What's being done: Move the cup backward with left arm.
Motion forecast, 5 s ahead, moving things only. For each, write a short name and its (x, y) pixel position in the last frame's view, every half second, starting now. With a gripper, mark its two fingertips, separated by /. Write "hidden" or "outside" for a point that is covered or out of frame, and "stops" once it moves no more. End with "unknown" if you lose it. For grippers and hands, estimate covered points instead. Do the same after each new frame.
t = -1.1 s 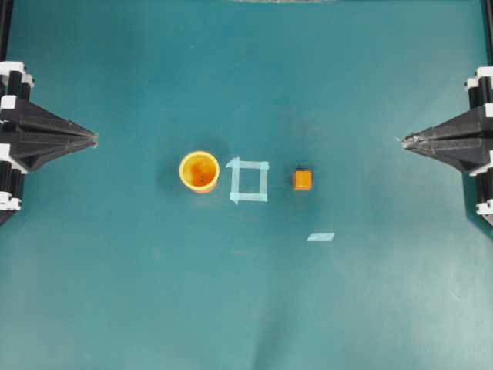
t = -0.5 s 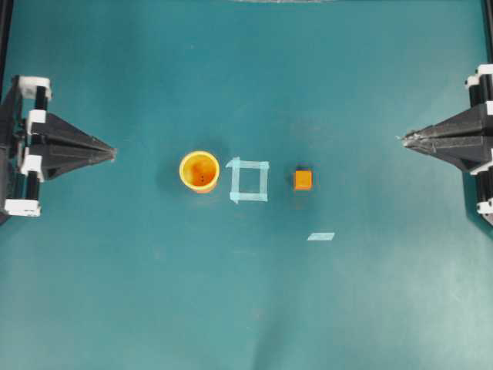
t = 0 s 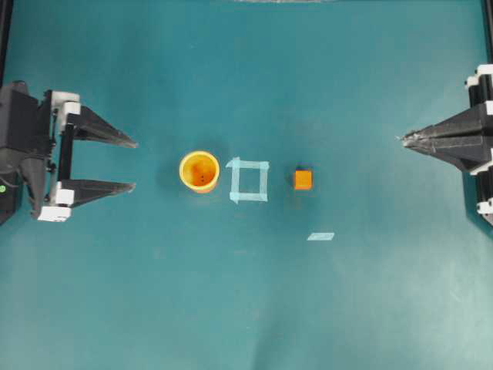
orange cup: (200, 172) (200, 172) (200, 172) (201, 173) (208, 177) (210, 177) (210, 169) (203, 135) (200, 81) (194, 40) (182, 13)
robot's left gripper: (137, 138)/(133, 190) (162, 151)/(160, 197) (181, 149)/(182, 194) (195, 152)/(196, 197) (213, 158)/(214, 202) (218, 161)/(219, 199) (219, 156)/(220, 194) (208, 119)/(214, 155) (203, 65)/(216, 99) (195, 19)/(214, 50) outside/(202, 23)

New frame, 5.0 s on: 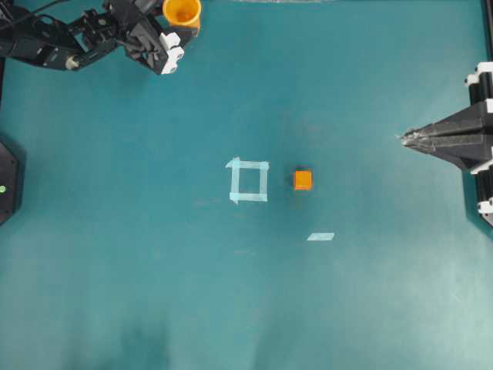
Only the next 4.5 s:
orange cup: (182, 12) (180, 5) (178, 2) stops
robot's left gripper: outside/(202, 23) outside/(201, 16) outside/(198, 13) stops

